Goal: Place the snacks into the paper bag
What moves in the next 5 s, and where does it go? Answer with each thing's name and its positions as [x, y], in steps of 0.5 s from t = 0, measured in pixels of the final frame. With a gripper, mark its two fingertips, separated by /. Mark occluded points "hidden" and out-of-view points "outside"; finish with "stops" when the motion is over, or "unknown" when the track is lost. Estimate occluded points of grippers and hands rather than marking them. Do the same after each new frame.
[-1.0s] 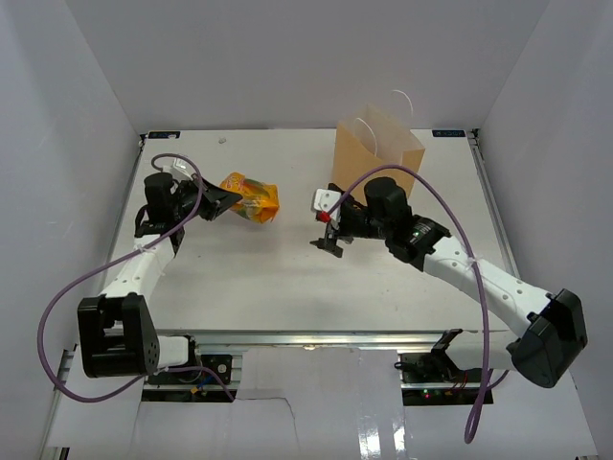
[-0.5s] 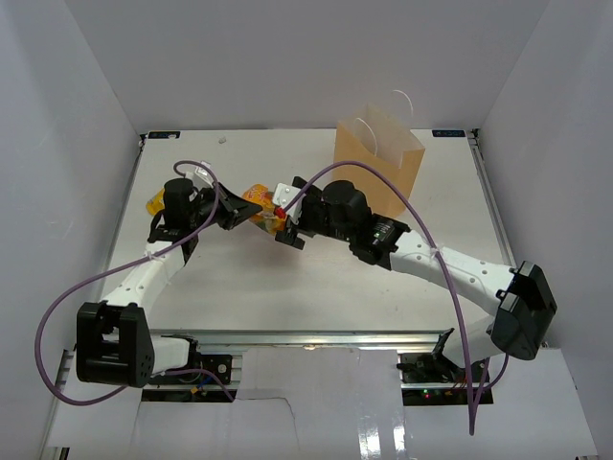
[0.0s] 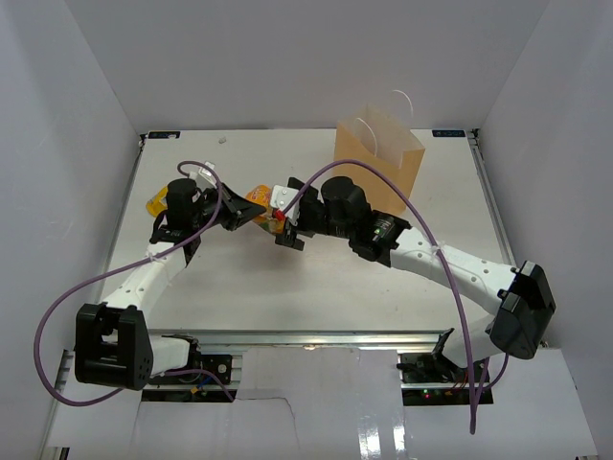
large orange snack bag: [268, 210] [276, 213] [276, 212] [276, 211] [283, 215] [286, 220] [325, 101] [351, 114] [378, 128] [370, 161] [370, 161]
robot's left gripper: [265, 208]/[265, 208] [268, 210]/[268, 210] [269, 210]/[269, 210] [270, 207]/[270, 207] [270, 208]/[272, 205] [248, 170]/[262, 162] [223, 198]/[246, 190] [224, 209]/[247, 201] [223, 215]/[247, 206] [208, 210]/[229, 191] [177, 217]/[178, 189]
robot's right gripper: [272, 232]/[281, 197] [266, 226]/[270, 190] [271, 234]/[274, 200] [272, 230]/[275, 200] [277, 214]/[278, 209] [287, 215]/[288, 210] [332, 95]/[335, 90] [386, 74]/[390, 70] [385, 122]/[389, 119] [392, 106]/[422, 79] [386, 215]/[405, 183]

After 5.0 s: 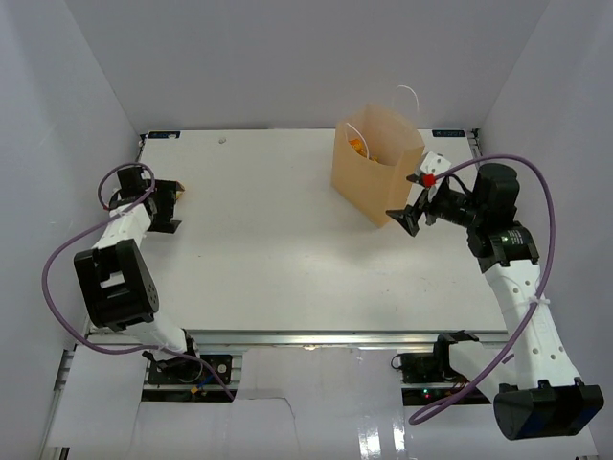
small yellow snack packet: [167, 196] [168, 196] [168, 195] [171, 199] [216, 177] [308, 87] [340, 109] [367, 138] [377, 150] [381, 155] [381, 155]
robot's left gripper: [178, 220]/[180, 191] [168, 212]/[163, 186] [164, 207]/[160, 185] [167, 206]/[166, 199] [211, 184]/[212, 179] [306, 87]/[307, 83] [360, 115]/[362, 111] [359, 121]/[368, 110] [330, 110]/[350, 103] [231, 177]/[262, 181] [223, 202]/[255, 204]
robot's right gripper: [386, 210]/[406, 178] [385, 238]/[401, 206] [383, 243]/[399, 211] [382, 243]/[397, 212] [385, 240]/[401, 210] [390, 241]/[408, 212] [393, 242]/[412, 214] [392, 245]/[411, 218] [395, 242]/[416, 217] [423, 216]/[456, 209] [440, 208]/[476, 207]

